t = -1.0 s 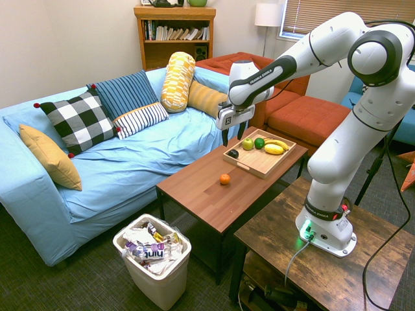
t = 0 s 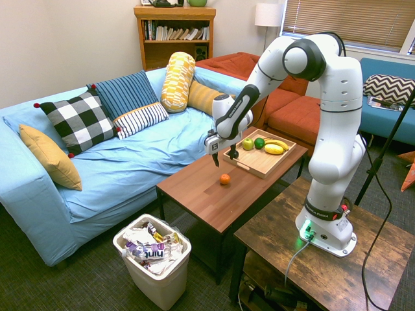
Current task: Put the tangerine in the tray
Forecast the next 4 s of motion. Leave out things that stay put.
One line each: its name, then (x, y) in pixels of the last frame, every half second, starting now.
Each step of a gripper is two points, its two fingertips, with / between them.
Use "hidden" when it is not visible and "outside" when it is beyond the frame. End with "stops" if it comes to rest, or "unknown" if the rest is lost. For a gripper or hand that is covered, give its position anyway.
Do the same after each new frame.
orange tangerine: (224, 179) (224, 179) (224, 179) (224, 179) (225, 179) (227, 177) (238, 170) (248, 163) (256, 158)
robot gripper: (218, 166)/(231, 159) (222, 176)/(236, 169) (220, 179)/(234, 172) (218, 183)/(231, 176) (220, 183)/(231, 177) (224, 180)/(232, 176) (235, 173)/(243, 169) (246, 165)/(253, 162) (254, 160)/(261, 157)

